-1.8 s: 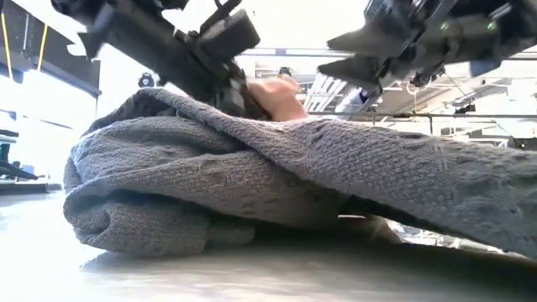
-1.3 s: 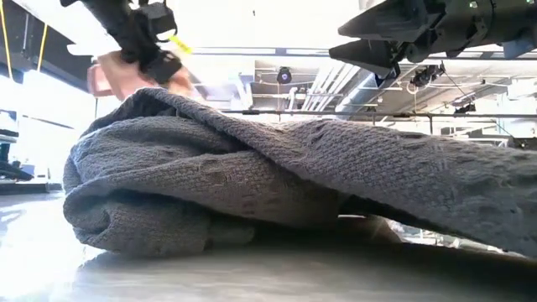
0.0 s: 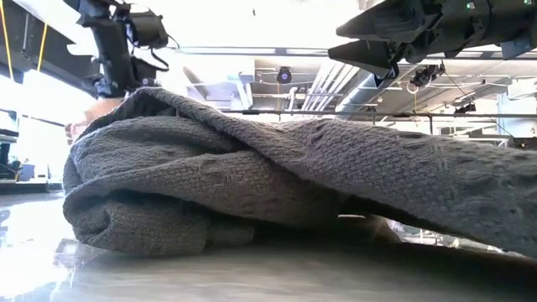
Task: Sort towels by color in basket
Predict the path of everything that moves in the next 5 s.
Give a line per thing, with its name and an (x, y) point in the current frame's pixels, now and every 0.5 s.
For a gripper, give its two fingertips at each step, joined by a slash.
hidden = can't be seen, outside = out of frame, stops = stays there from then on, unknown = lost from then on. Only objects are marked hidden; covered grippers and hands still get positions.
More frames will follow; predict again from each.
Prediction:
peach towel: (111, 138) (111, 138) (109, 148) (107, 156) hidden hidden hidden hidden hidden hidden hidden
robot's left gripper: (127, 119)/(138, 123) (127, 123)/(131, 125) (121, 133)/(129, 138) (113, 115)/(122, 118) (129, 168)/(129, 169) (118, 145)/(125, 146) (125, 130)/(133, 131) (130, 164)/(130, 165) (140, 160)/(141, 160) (129, 139)/(137, 140) (131, 172)/(135, 174)
robot's right gripper: (336, 32)/(329, 53) (337, 34)/(330, 54) (338, 41)/(331, 60) (338, 40)/(331, 60) (336, 41)/(330, 61) stops

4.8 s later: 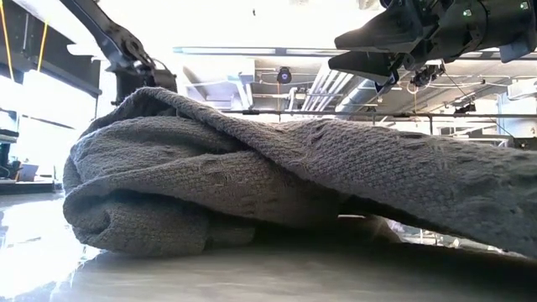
robot's left gripper: (125, 163)/(131, 164) (130, 164)/(138, 165) (127, 143)/(138, 144) (125, 168)/(135, 168) (129, 156)/(139, 155) (149, 134)/(157, 132) (139, 154)/(143, 155) (139, 157)/(139, 157) (140, 157)/(140, 157) (140, 144)/(140, 144) (197, 135)/(197, 135)
robot's right gripper: (335, 45)/(329, 63) (335, 45)/(329, 63) (333, 47)/(328, 65) (334, 47)/(328, 65) (334, 49)/(328, 66) (328, 52)/(324, 68) (323, 51)/(321, 69) (324, 54)/(322, 73) (325, 56)/(323, 74) (328, 54)/(324, 73) (320, 46)/(319, 64)

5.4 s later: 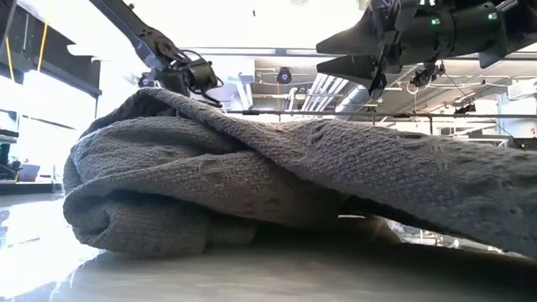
robot's left gripper: (191, 157)/(191, 157) (188, 138)/(188, 138) (179, 84)/(179, 84) (128, 95)/(129, 94) (123, 126)/(127, 128) (121, 142)/(122, 142) (134, 144)/(135, 144) (114, 133)/(116, 134) (124, 101)/(129, 99) (172, 54)/(165, 46) (182, 55)/(177, 51)
robot's right gripper: (317, 49)/(317, 67) (317, 52)/(318, 70) (317, 54)/(318, 71) (317, 52)/(317, 70) (317, 54)/(317, 71) (317, 55)/(318, 72) (317, 56)/(318, 73) (317, 50)/(317, 68) (317, 47)/(318, 65) (363, 32)/(362, 51) (374, 91)/(375, 103)

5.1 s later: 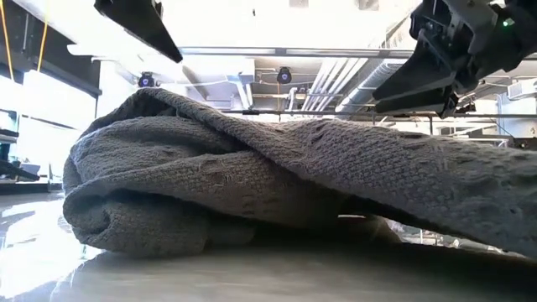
robot's left gripper: (183, 61)/(180, 59) (161, 141)/(159, 144) (165, 200)/(157, 212) (175, 140)/(174, 140) (156, 74)/(156, 74) (141, 146)/(141, 146) (127, 125)/(133, 128) (129, 138)/(135, 141) (116, 163)/(121, 167) (126, 124)/(133, 127) (129, 163)/(135, 166)
robot's right gripper: (373, 97)/(375, 108) (368, 96)/(370, 108) (366, 90)/(367, 101) (365, 88)/(366, 100) (364, 84)/(365, 97) (363, 85)/(364, 97) stops

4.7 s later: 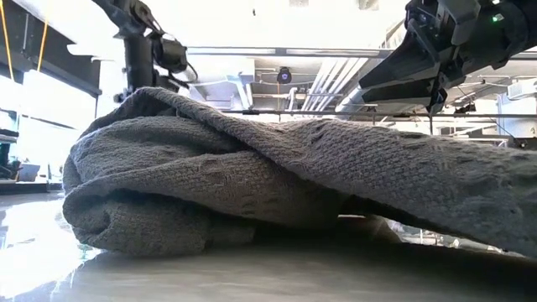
robot's left gripper: (138, 135)/(145, 136) (127, 168)/(132, 171) (124, 141)/(129, 144) (123, 147)/(126, 149) (122, 152)/(128, 155) (140, 102)/(147, 104) (185, 75)/(186, 72) (215, 62)/(217, 55) (232, 87)/(233, 87) (242, 40)/(240, 28) (245, 41)/(244, 29)
robot's right gripper: (360, 85)/(362, 97) (359, 86)/(362, 98) (359, 85)/(362, 98) (359, 85)/(362, 98) (359, 85)/(362, 98) (372, 90)/(371, 103) (470, 69)/(457, 89) outside outside/(500, 102) (250, 62)/(240, 102) (256, 201)/(240, 202)

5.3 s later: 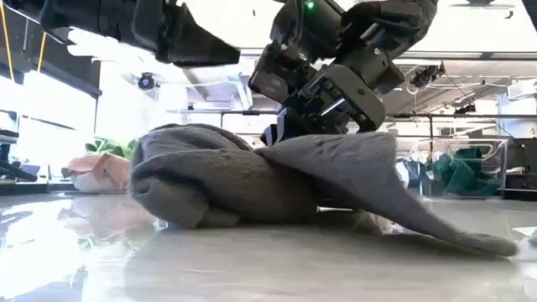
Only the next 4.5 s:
gray knit towel: (294, 182) (372, 115) (421, 86) (429, 125) (427, 156) (427, 163) (428, 163) (428, 163) (429, 163) (435, 158)
robot's left gripper: (240, 61)/(240, 55) (210, 87)/(212, 89) (216, 81)/(219, 82) (225, 82)/(228, 79) (220, 91)/(223, 89) (220, 90)/(223, 88) (220, 91)/(223, 88) (220, 91)/(222, 89) (219, 96)/(222, 95) (220, 99)/(222, 99)
robot's right gripper: (269, 221)/(267, 221) (357, 96)/(357, 96) (412, 60)/(414, 60) (424, 120)/(425, 119) (419, 167)/(422, 164) (413, 138)/(426, 134) (397, 112)/(398, 116) (413, 150)/(394, 142) (397, 157)/(383, 144) (405, 153)/(403, 148)

